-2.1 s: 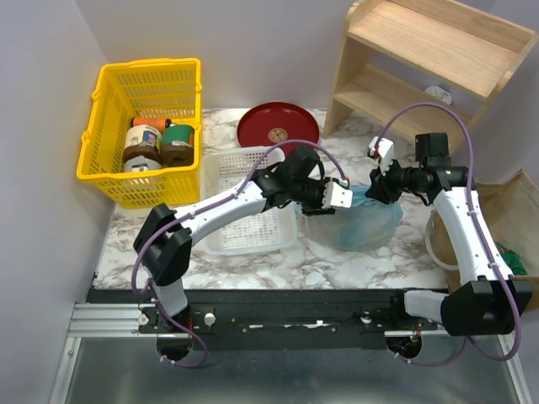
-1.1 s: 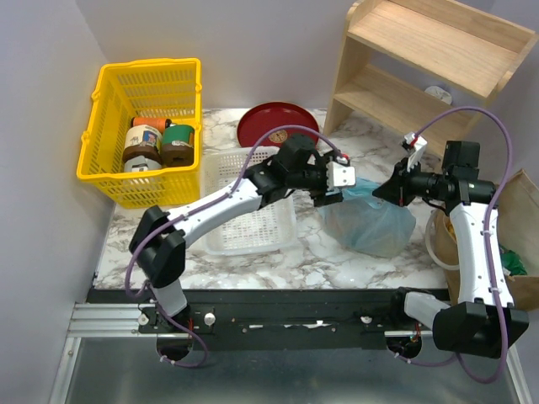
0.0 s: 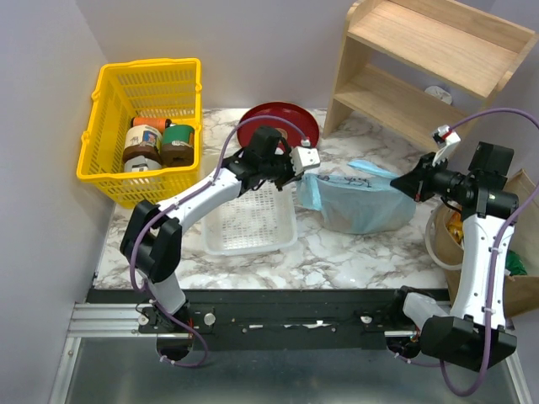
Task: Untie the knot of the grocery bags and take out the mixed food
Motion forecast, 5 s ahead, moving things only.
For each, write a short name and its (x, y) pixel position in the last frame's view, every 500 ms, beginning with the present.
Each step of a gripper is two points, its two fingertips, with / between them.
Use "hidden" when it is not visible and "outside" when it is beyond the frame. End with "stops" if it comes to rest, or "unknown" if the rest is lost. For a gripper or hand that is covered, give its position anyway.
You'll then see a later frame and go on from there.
light blue plastic bag: (357, 200) (360, 203) (362, 199) (361, 168) (355, 197) (353, 201) (352, 203) (348, 210) stops
robot's left gripper: (300, 177)/(300, 177) (292, 166)/(298, 191) (314, 183)/(317, 210) (324, 98)/(324, 98) (298, 211)/(298, 211) (303, 201)/(303, 201) (311, 188)/(311, 188) (307, 194)/(307, 194) (298, 201)/(298, 202) (298, 200)/(299, 203) (298, 196)/(301, 208)
robot's right gripper: (393, 181)/(393, 181) (391, 184)/(406, 175) (378, 188)/(388, 177) (409, 104)/(409, 104) (410, 208)/(410, 208) (383, 187)/(392, 177) (342, 208)/(342, 208) (347, 217)/(347, 217) (344, 233)/(344, 233) (353, 223)/(358, 214) (349, 230)/(357, 210)

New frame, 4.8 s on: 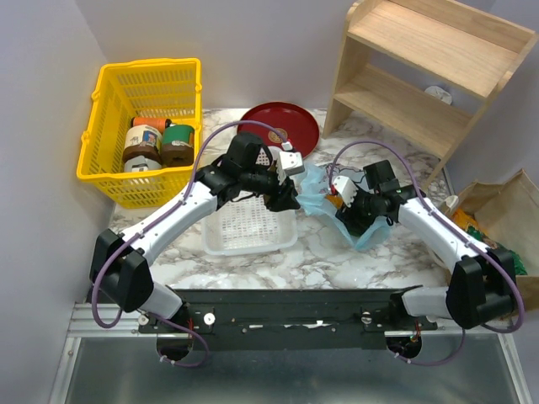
green lime: (354, 224) hidden hidden (353, 198) (281, 155) (245, 179) (236, 198) (240, 201) (240, 203) hidden (232, 202)
robot's left gripper: (298, 195)/(301, 207) (298, 196)/(301, 208) (297, 195)/(300, 207) (284, 173)/(293, 193) (221, 141)/(247, 158) (224, 146)/(248, 164) (242, 146)/(263, 166) (292, 173)/(298, 200) (315, 199)/(312, 226) (335, 179)/(344, 204) (331, 176)/(343, 202)
robot's right gripper: (348, 229)/(356, 211) (356, 234)/(364, 212) (362, 215)/(368, 199) (346, 209)/(351, 190) (270, 163)/(274, 150) (227, 175)/(237, 159) (267, 155)/(281, 133) (331, 218)/(337, 200) (365, 242)/(371, 222) (383, 180)/(383, 179) (384, 189)/(384, 189)

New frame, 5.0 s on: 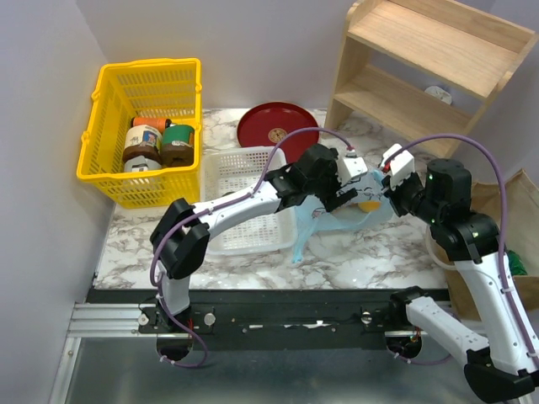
light blue plastic bag: (345, 206) (345, 208) (349, 202) (348, 211) (349, 211) (348, 211) (348, 201) (352, 193) (350, 191) (352, 191) (356, 207)
yellow-orange peach: (370, 200) (370, 200) (370, 200) (365, 200) hidden (362, 199) hidden (364, 193) (367, 189) (367, 190) (361, 196)
orange ring-shaped pastry: hidden (340, 201) (340, 196) (344, 199) (344, 199) (342, 199) (340, 192) (345, 187) (345, 184) (345, 186) (347, 197)
robot's left gripper: (332, 172)/(344, 198) (335, 195)/(337, 200) (346, 181)/(346, 181) (352, 185)/(352, 185) (350, 181)/(350, 181) (347, 180)/(347, 180) (334, 162)/(336, 164) (313, 146)/(322, 149) (302, 152)/(310, 157) (297, 157)/(306, 164) (292, 151)/(303, 161)
robot's right gripper: (384, 188)/(384, 188) (390, 192)/(390, 192) (399, 190)/(418, 180) (350, 207)/(350, 205) (356, 234)/(356, 234) (364, 212)/(365, 209) (359, 208)/(365, 192) (366, 195)/(375, 179) (367, 197)/(377, 179) (370, 202)/(379, 186) (365, 207)/(374, 187)

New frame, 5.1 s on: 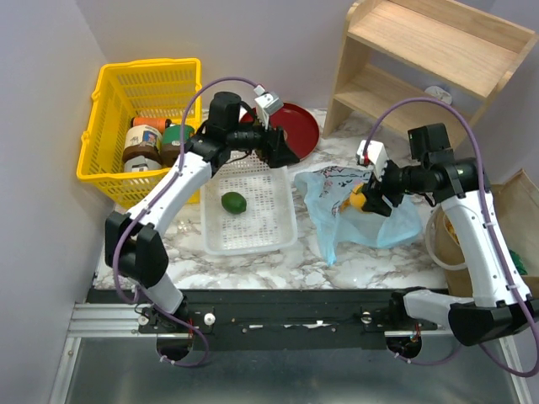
light blue plastic bag: (357, 210) (357, 212) (357, 212) (357, 212) (357, 212) (357, 211) (354, 208) (350, 207) (347, 207) stops
yellow-orange peach: (360, 197) (344, 182) (283, 176) (245, 177) (244, 184) (257, 191) (263, 193) stops
orange ring-shaped pastry: (347, 199) (347, 199) (349, 199) (349, 199) (349, 199) (349, 199) (349, 199) (346, 202) (340, 207) (334, 211) (335, 210)
robot's left gripper: (289, 145)/(300, 159) (252, 121)/(276, 139) (207, 93)/(241, 106) (232, 106)/(261, 124) (289, 140)/(303, 166) (341, 177)/(346, 203) (350, 182)/(350, 182) (334, 168)/(334, 168) (335, 174)/(335, 174) (304, 156)/(319, 171) (289, 169)/(302, 193)
robot's right gripper: (363, 206)/(371, 186) (342, 192)/(349, 170) (261, 171)/(270, 165) (262, 151)/(278, 137) (342, 173)/(356, 154) (367, 226)/(368, 224) (364, 233)/(365, 231) (352, 238)/(352, 232) (338, 230)/(338, 225) (337, 220)/(339, 214) (325, 203)/(327, 199)

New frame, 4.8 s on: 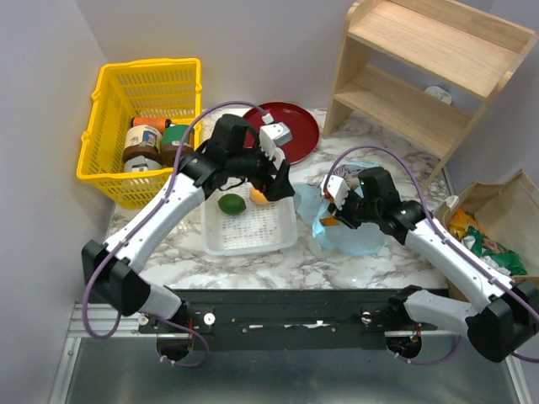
light blue plastic bag: (345, 210) (345, 208) (345, 207) (343, 204) (340, 201) (336, 195) (338, 195) (342, 210) (345, 214) (345, 221) (346, 226)
orange ring-shaped pastry: (335, 212) (334, 207) (333, 202) hidden hidden hidden hidden (354, 214) (346, 209) (341, 207) (336, 165)
robot's left gripper: (280, 173)/(295, 193) (305, 163)/(318, 184) (305, 181)/(322, 196) (294, 193)/(294, 193) (296, 190)/(296, 190) (298, 189)/(298, 189) (295, 188)/(295, 188) (295, 188)/(295, 188) (302, 194)/(302, 194) (295, 168)/(304, 186) (311, 156)/(318, 170)
robot's right gripper: (333, 216)/(335, 210) (317, 187)/(319, 184) (315, 173)/(317, 172) (325, 189)/(327, 187) (324, 219)/(326, 203) (321, 223)/(320, 204) (327, 208)/(327, 206) (352, 234)/(352, 232) (351, 219)/(352, 218) (348, 223)/(348, 221) (338, 181)/(338, 179)

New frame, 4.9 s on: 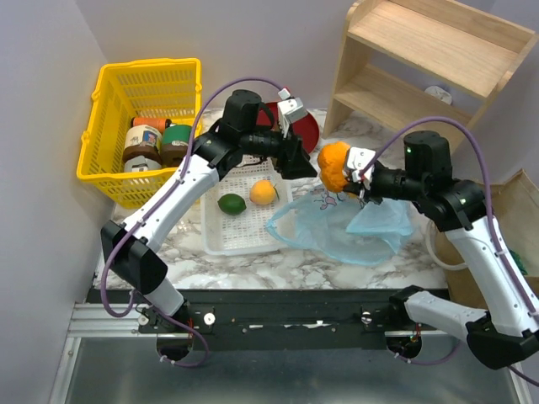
light blue plastic bag: (346, 226) (345, 228) (344, 228) (344, 226) (344, 225) (344, 225) (344, 225) (344, 225) (344, 218) (353, 210) (357, 207)
orange ring-shaped pastry: (336, 167) (337, 153) (328, 156) (314, 128) (299, 106) (292, 123) (288, 133) stops
robot's left gripper: (310, 157)/(317, 173) (314, 152)/(322, 166) (303, 152)/(315, 159) (293, 132)/(293, 132) (284, 103)/(284, 103) (273, 121)/(285, 120) (262, 105)/(281, 105) (297, 145)/(307, 162) (288, 191)/(297, 210) (320, 194)/(320, 194) (327, 197)/(327, 197)
robot's right gripper: (340, 185)/(341, 182) (331, 169)/(331, 167) (325, 177)/(326, 174) (319, 178)/(330, 151) (332, 176)/(349, 150) (331, 172)/(348, 147) (335, 174)/(353, 148) (345, 242)/(347, 224) (365, 230)/(372, 217) (367, 200)/(377, 184) (348, 220)/(350, 215)

